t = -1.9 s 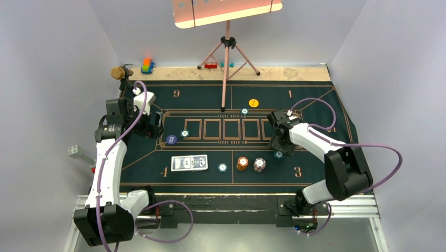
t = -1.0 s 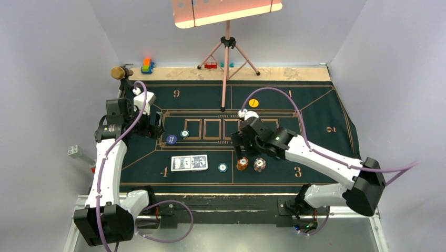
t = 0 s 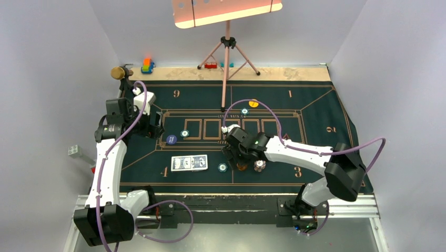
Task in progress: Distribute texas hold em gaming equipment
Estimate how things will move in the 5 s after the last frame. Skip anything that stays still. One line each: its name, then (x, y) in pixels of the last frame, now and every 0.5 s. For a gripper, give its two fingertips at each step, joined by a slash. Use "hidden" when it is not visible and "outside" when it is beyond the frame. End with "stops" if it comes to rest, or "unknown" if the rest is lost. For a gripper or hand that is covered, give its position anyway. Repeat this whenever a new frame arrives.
orange poker chip stack: (242, 162) hidden hidden (241, 161) hidden hidden (192, 141) stops
right gripper: (233, 168)/(248, 162) (238, 169)/(247, 164) (238, 168)/(247, 163) (236, 162)/(245, 158) (229, 151)/(239, 147) (211, 147)/(220, 143) (193, 144)/(202, 139) (188, 145)/(197, 140) (187, 146)/(198, 141) (189, 139)/(202, 132) (220, 151)/(235, 144)

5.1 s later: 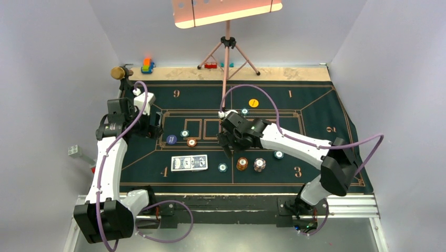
orange poker chip stack: (242, 164) (242, 164) (242, 164) (242, 164) (241, 162) (244, 140) (251, 121) (259, 115) stops
right gripper: (229, 156)/(243, 148) (232, 162)/(247, 156) (235, 166)/(248, 161) (237, 167)/(247, 162) (237, 164)/(247, 160) (240, 142)/(249, 139) (246, 122)/(256, 121) (254, 114)/(263, 114) (253, 111)/(263, 111) (252, 111)/(265, 111) (248, 109)/(264, 109)

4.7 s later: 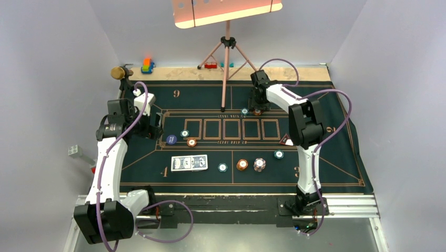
orange poker chip stack: (242, 165) (242, 165) (242, 165) (242, 165) (242, 165) (242, 165) (241, 165) (240, 162) (254, 143) (280, 133) (276, 138)
right gripper: (251, 111)/(266, 111) (245, 108)/(262, 108) (230, 137)/(247, 133) (229, 165)/(244, 158) (233, 170)/(247, 162) (237, 170)/(247, 164) (236, 168)/(246, 163) (235, 164)/(245, 160) (249, 145)/(259, 143) (275, 131)/(285, 134) (271, 136)/(282, 138)

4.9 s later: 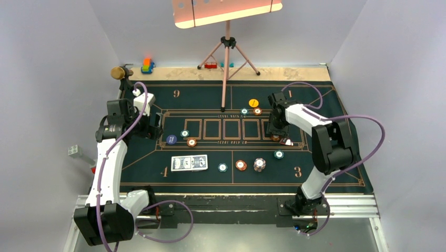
red and black triangular marker: (286, 141) (286, 141) (287, 141) (290, 143) (295, 144) (295, 144) hidden hidden hidden hidden hidden
right gripper: (271, 136)/(282, 138) (271, 135)/(282, 138) (273, 135)/(283, 138) (276, 136)/(287, 140) (274, 136)/(291, 141) (269, 126)/(287, 131) (248, 143)/(266, 143) (249, 164)/(266, 161) (252, 168)/(267, 163) stops

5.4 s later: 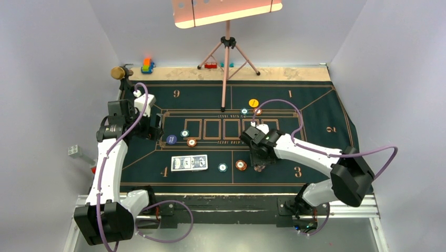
pink and white poker chip stack: (260, 164) (246, 147) (225, 131) (205, 130) (199, 132) stops
right gripper: (255, 166)/(266, 163) (241, 149)/(252, 147) (219, 132)/(230, 130) (200, 131)/(210, 128) (194, 132)/(204, 129) (191, 131)/(205, 127) (191, 130)/(207, 126) (220, 134)/(236, 131) (242, 151)/(259, 149) (249, 163)/(267, 161) (251, 164)/(266, 162)

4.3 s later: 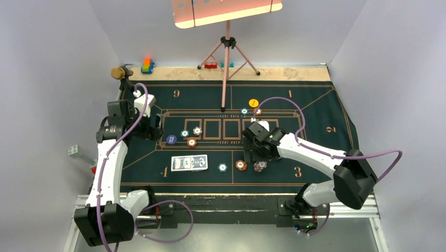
pink and white poker chip stack: (261, 165) (261, 165) (260, 165) (260, 162) (265, 142) (271, 116) (269, 106) (268, 107) (268, 107) hidden hidden
right gripper: (249, 163)/(267, 161) (251, 164)/(266, 162) (252, 165)/(265, 163) (255, 162)/(265, 160) (260, 142)/(271, 142) (267, 115)/(277, 116) (264, 105)/(275, 106) (263, 105)/(274, 106) (261, 104)/(276, 105) (253, 112)/(271, 114) (248, 135)/(266, 136)

